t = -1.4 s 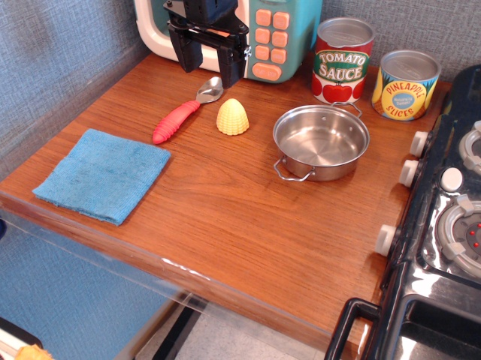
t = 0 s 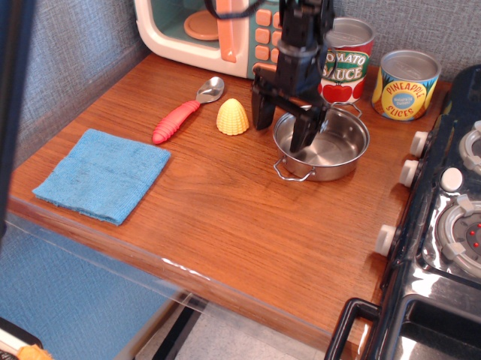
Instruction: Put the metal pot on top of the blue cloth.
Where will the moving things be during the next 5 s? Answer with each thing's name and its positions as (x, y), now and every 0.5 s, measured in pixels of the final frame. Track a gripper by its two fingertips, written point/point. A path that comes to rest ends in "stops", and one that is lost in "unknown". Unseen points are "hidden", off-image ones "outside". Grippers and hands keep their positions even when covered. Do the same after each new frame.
metal pot: (321, 142) (321, 142) (328, 148) (271, 138) (214, 128) (158, 139) (136, 151) (108, 154) (98, 157) (98, 164) (98, 166)
black robot gripper: (261, 129)/(298, 150) (271, 139)/(296, 151) (282, 142)/(292, 148) (227, 133)/(236, 139) (171, 124)/(181, 130) (121, 139)/(132, 145) (102, 149)/(113, 155) (74, 152)/(85, 158) (63, 156)/(74, 162) (53, 135)/(81, 145) (55, 104)/(97, 119)

